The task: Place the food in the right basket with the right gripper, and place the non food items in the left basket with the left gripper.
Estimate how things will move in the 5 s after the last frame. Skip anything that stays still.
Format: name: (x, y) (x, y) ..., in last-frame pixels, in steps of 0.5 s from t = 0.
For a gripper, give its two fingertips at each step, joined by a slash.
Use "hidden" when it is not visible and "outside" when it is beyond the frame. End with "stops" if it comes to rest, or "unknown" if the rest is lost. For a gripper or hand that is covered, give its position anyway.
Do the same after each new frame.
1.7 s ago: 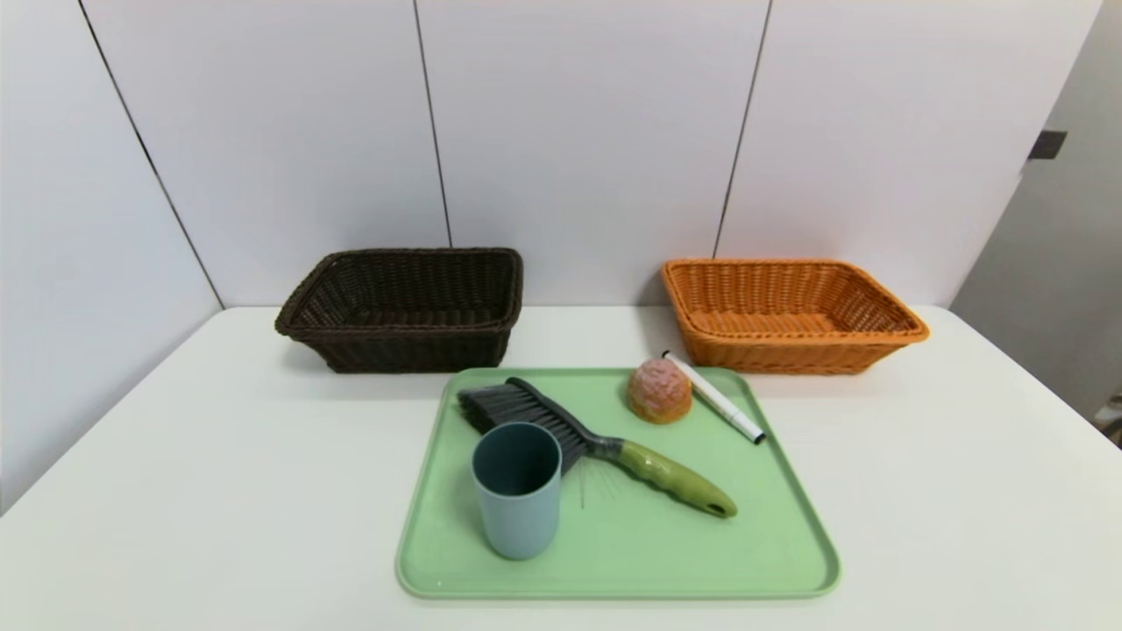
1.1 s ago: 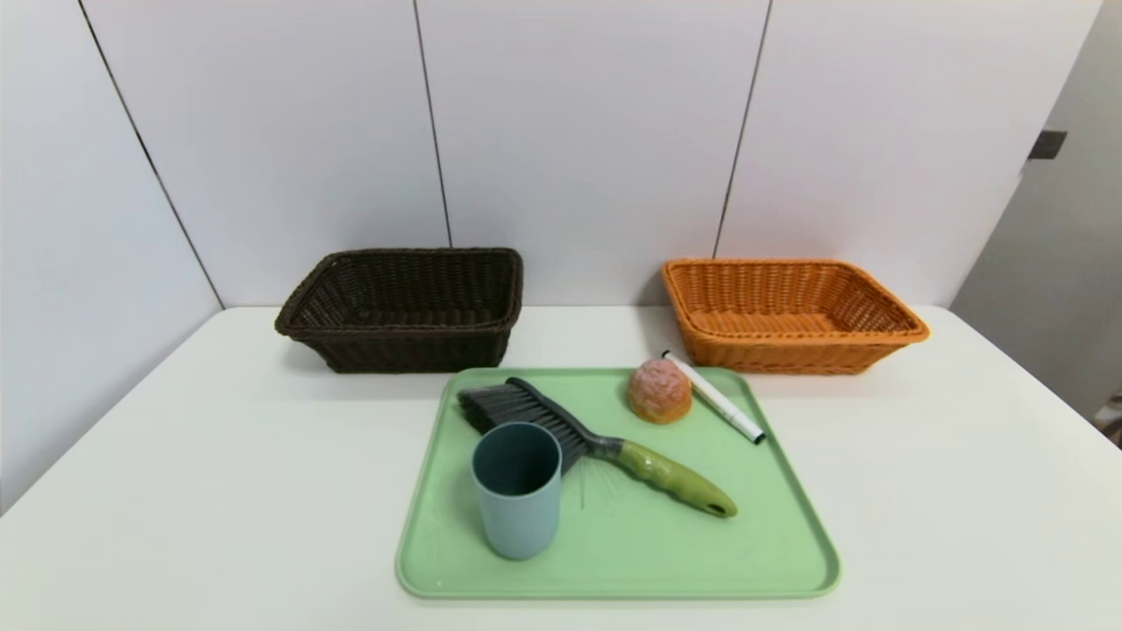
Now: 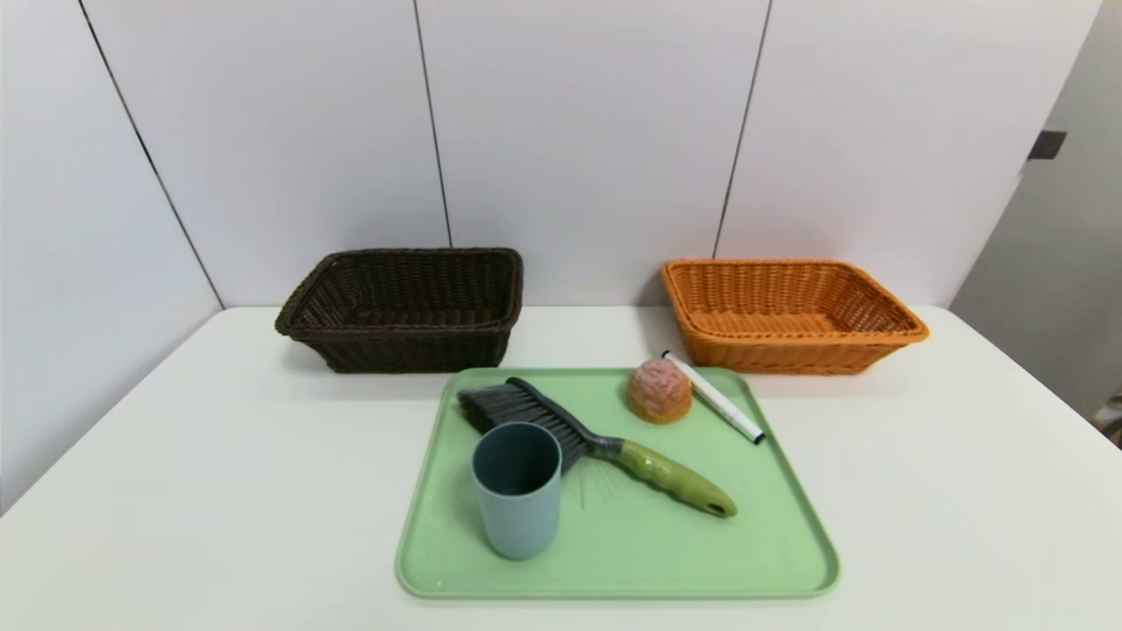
blue-gray cup: (517, 489) (517, 489) (517, 489) (517, 489) (517, 489) (517, 489) (517, 488) (518, 485) (522, 485) (521, 478) (474, 371)
robot's left gripper: outside (23, 523)/(117, 575) (247, 409)/(296, 456) (342, 436)/(375, 520) (408, 452)/(428, 546) (463, 461)/(482, 552) (500, 438)/(527, 518) (534, 443)/(562, 528) (543, 455)/(570, 539) (546, 460)/(565, 518) (494, 338)/(525, 374)
robot's right gripper: outside outside (988, 438)/(1085, 415) (888, 471)/(958, 424) (868, 450)/(938, 407) (868, 439)/(939, 397) (865, 446)/(935, 405) stops

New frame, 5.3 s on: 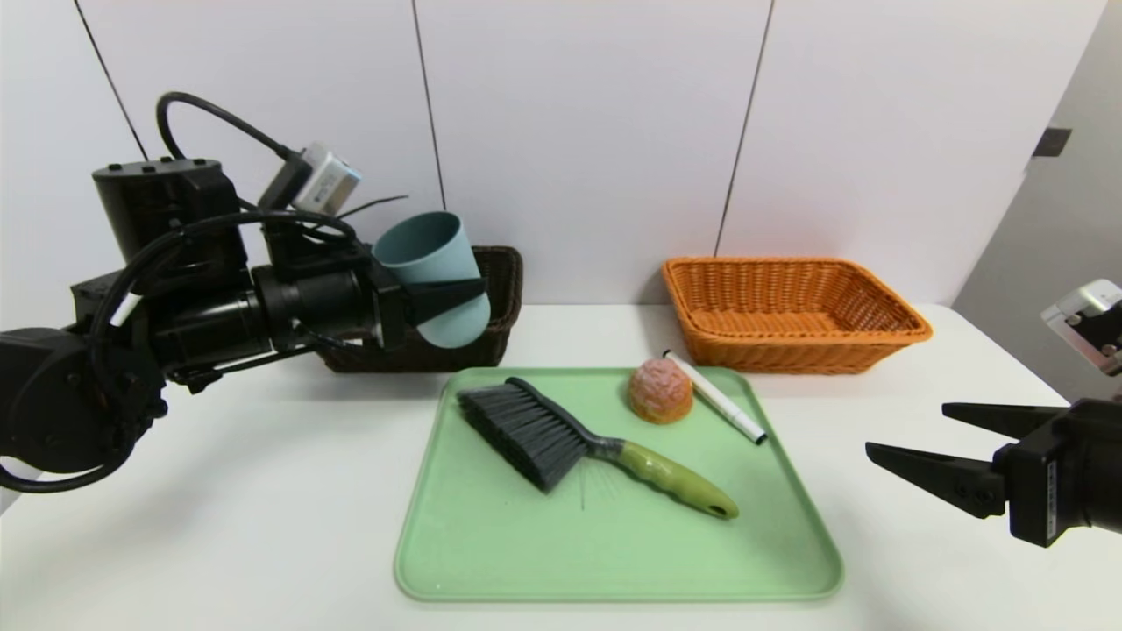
blue-gray cup: (433, 279) (404, 229) (384, 244) (374, 258) (365, 268) (367, 269) (371, 277) (390, 288) (377, 292) (375, 293) hidden
robot's left gripper: (448, 260)/(482, 286) (412, 208)/(446, 224) (384, 234)/(415, 246) (370, 261)/(400, 270) (368, 259)/(398, 267) (370, 259)/(400, 268) (371, 264)/(403, 274) (365, 256)/(405, 270) (340, 208)/(388, 225) (380, 225)/(431, 248) (502, 284)/(552, 330)
robot's right gripper: (869, 451)/(941, 413) (868, 450)/(939, 411) (867, 447)/(939, 410) (867, 447)/(939, 412) (867, 448)/(939, 413) (867, 447)/(939, 412) (867, 447)/(939, 412) (867, 448)/(939, 413) (873, 447)/(945, 413) (884, 447)/(958, 413) (894, 445)/(967, 412)

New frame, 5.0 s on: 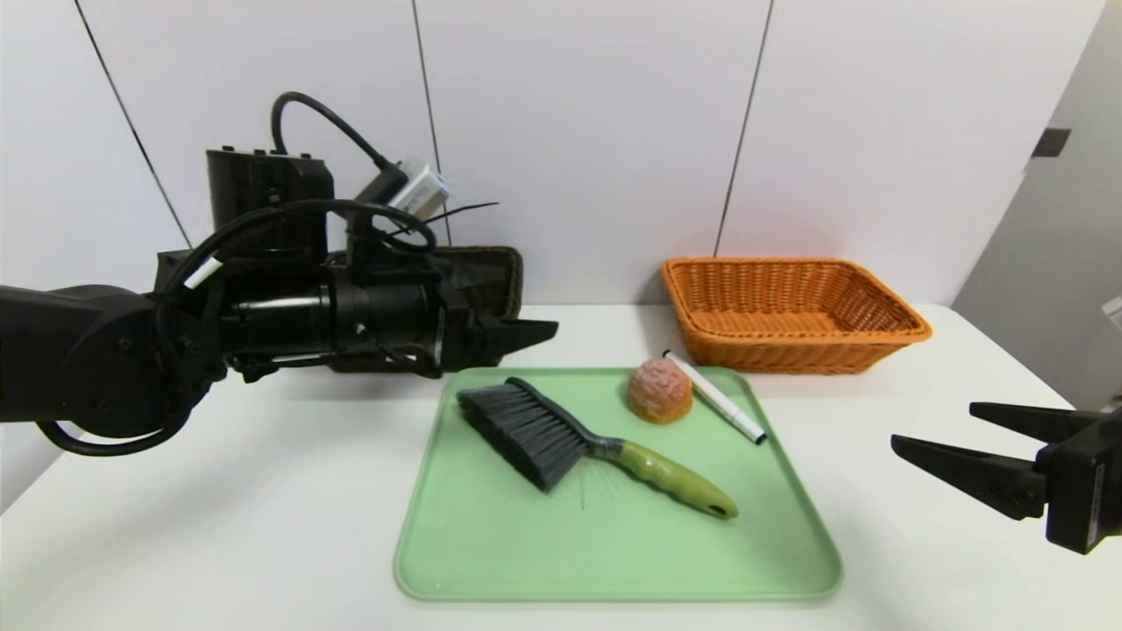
robot's left gripper: (502, 284)/(552, 330) (560, 347)/(612, 408) (577, 390)/(615, 469) (617, 402)/(649, 487) (641, 430)/(658, 519) (649, 436)/(652, 525) (658, 440)/(662, 529) (657, 444)/(661, 532) (651, 448)/(660, 533) (646, 447)/(658, 529) (649, 449)/(660, 520)
robot's right gripper: (894, 445)/(967, 412) (893, 452)/(967, 420) (893, 472)/(966, 439) (897, 479)/(971, 445) (900, 482)/(972, 448) (900, 489)/(972, 458) stops

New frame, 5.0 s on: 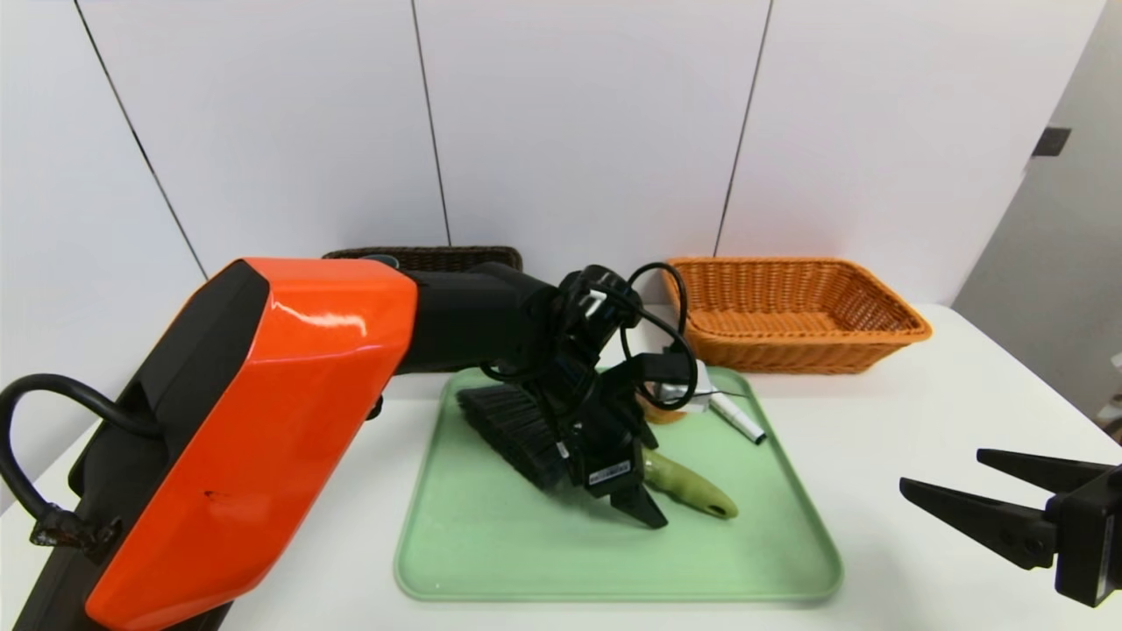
green-handled brush: (586, 447) (575, 475) (568, 477) (575, 464) (583, 431) (593, 388) (593, 329) (587, 268) (502, 183) (460, 143) (445, 198)
robot's left gripper: (649, 449)/(660, 520) (651, 474)/(654, 495) (650, 467)/(654, 488) (654, 444)/(657, 466) (648, 404)/(651, 427) (643, 361)/(649, 384) (634, 311)/(642, 336) (596, 232)/(607, 255) (499, 124)/(513, 139) (438, 91)/(454, 99) (428, 155)/(441, 160)
robot's right gripper: (902, 488)/(974, 458) (902, 487)/(975, 458) (902, 487)/(975, 458) (906, 484)/(979, 455) (912, 485)/(985, 455) (916, 487)/(989, 459) (921, 491)/(993, 461) (923, 494)/(994, 463) (921, 501)/(992, 470) stops

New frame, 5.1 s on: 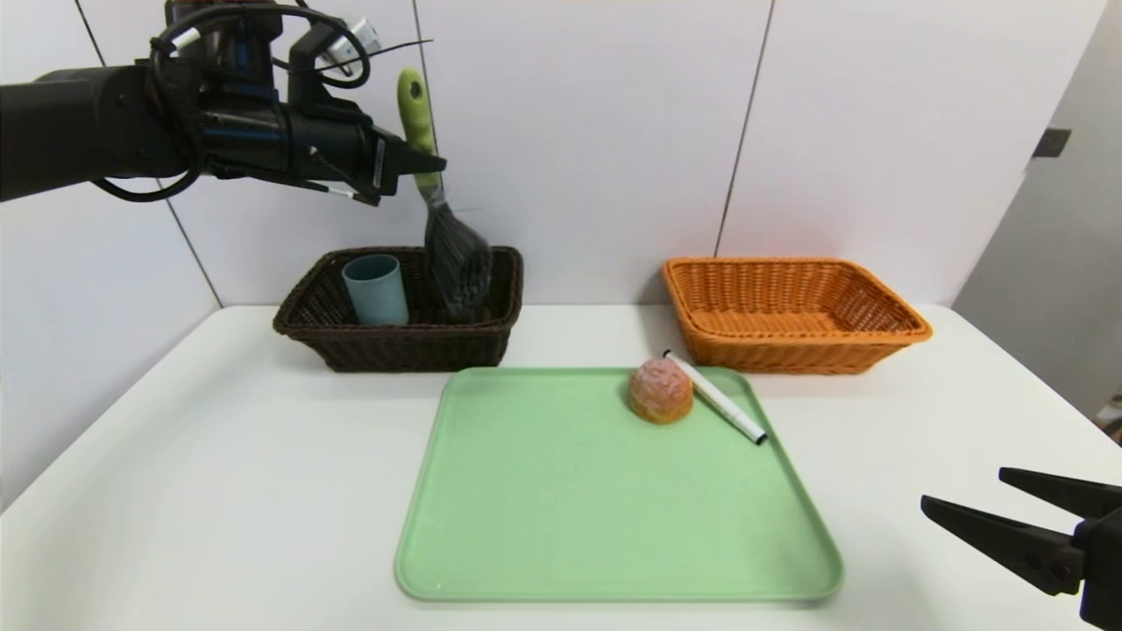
green-handled brush: (444, 207) (446, 213) (454, 239) (436, 252) (410, 262) (365, 306) (356, 315) hidden hidden hidden (356, 315)
robot's left gripper: (429, 160)/(442, 165) (433, 172)/(445, 178) (437, 175)/(451, 181) (422, 171)/(458, 186) (383, 157)/(429, 175) (334, 149)/(386, 165) (331, 123)/(386, 141) (443, 133)/(504, 142) (541, 209)/(622, 223) (550, 322)/(634, 360) (502, 386)/(575, 464)
robot's right gripper: (923, 504)/(997, 477) (925, 503)/(1000, 475) (930, 502)/(1004, 474) (935, 503)/(1010, 474) (940, 506)/(1014, 476) (943, 506)/(1017, 475) (942, 505)/(1016, 474) (940, 501)/(1014, 472) (938, 504)/(1013, 475) (932, 460)/(1009, 436) (823, 419)/(892, 390)

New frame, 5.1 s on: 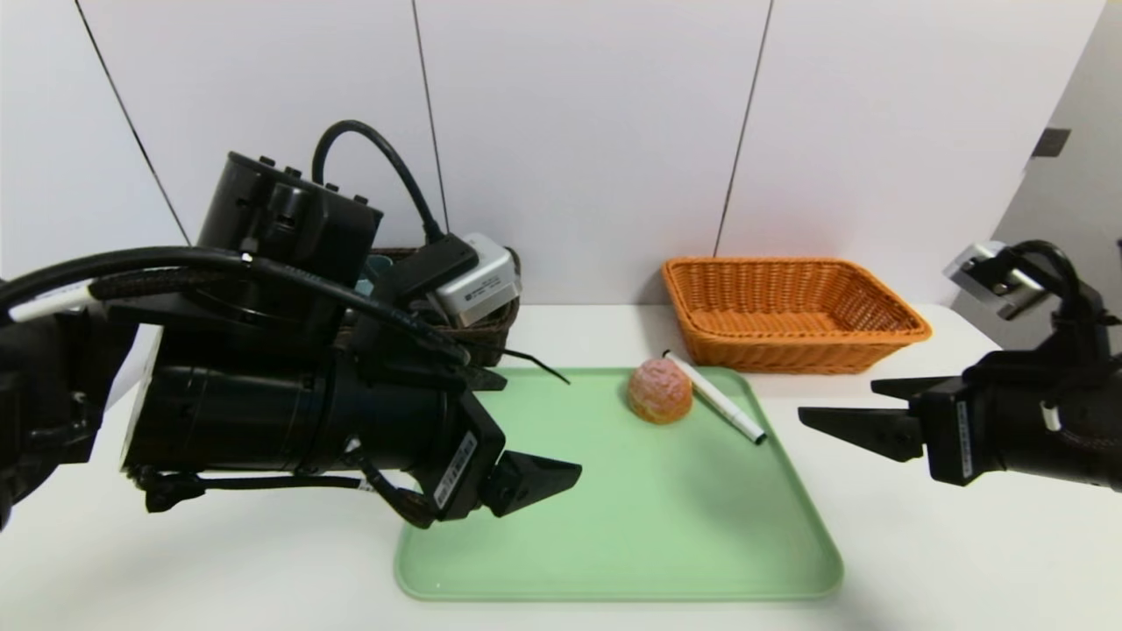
round pink-topped bun: (659, 391) (659, 391) (659, 391) (659, 391) (659, 391) (659, 391) (656, 389) (650, 388) (655, 356) (671, 298) (735, 252)
robot's left gripper: (498, 392)/(571, 473) (486, 410)/(556, 500) (486, 411)/(555, 501) (485, 413)/(555, 503) (484, 415)/(553, 504) (482, 418)/(551, 508) (484, 424)/(552, 513) (484, 424)/(552, 513) (480, 418)/(549, 509) stops
robot's right gripper: (807, 417)/(876, 388) (711, 405)/(779, 377) (645, 422)/(714, 391) (631, 425)/(701, 392) (632, 411)/(703, 380) (626, 408)/(695, 378) (626, 412)/(688, 385) (652, 403)/(667, 397) (659, 384)/(662, 383) (665, 327)/(669, 326) (747, 262)/(750, 262)

